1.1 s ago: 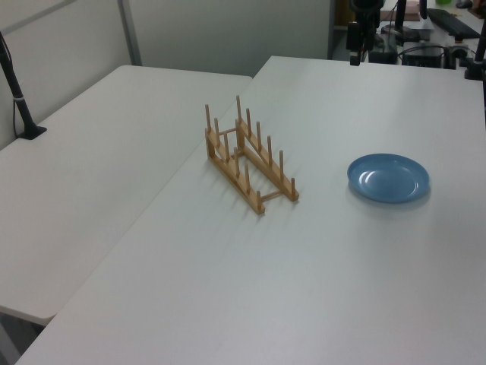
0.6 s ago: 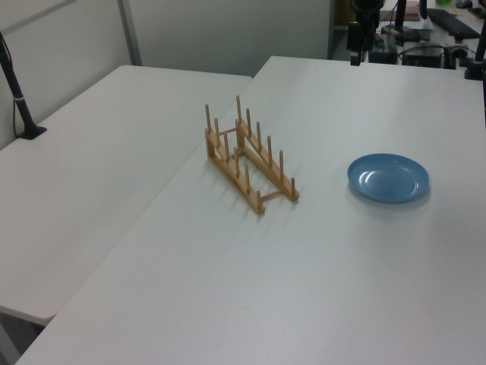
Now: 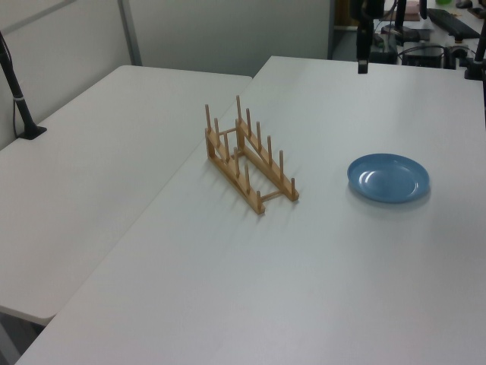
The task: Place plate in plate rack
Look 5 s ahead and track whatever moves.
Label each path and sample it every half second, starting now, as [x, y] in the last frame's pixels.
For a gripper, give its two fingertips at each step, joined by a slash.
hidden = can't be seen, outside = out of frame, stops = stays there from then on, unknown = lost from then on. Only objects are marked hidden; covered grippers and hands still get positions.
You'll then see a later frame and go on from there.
blue plate: [388, 178] [388, 178] [388, 178] [388, 178] [391, 177] [385, 163] [358, 131] [310, 100] [261, 81] [241, 86] [239, 102]
gripper: [366, 58]/[363, 73] [367, 99]/[377, 112] [378, 136]/[388, 147] [384, 152]/[387, 155] [384, 155]/[386, 157] [374, 144]/[375, 145] [355, 101]/[355, 102] [324, 76]/[323, 77] [289, 58]/[289, 59] [269, 64]/[268, 64] [270, 84]/[269, 85]

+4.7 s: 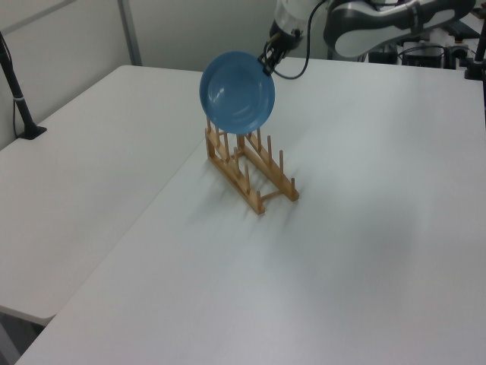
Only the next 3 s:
blue plate: [237, 93] [240, 107] [250, 120] [251, 128] [247, 131] stops
gripper: [268, 72]/[268, 73] [271, 88]/[270, 88] [271, 87]/[270, 89] [280, 77]/[262, 95] [280, 72]/[257, 92] [300, 68]/[279, 85] [347, 58]/[336, 73]

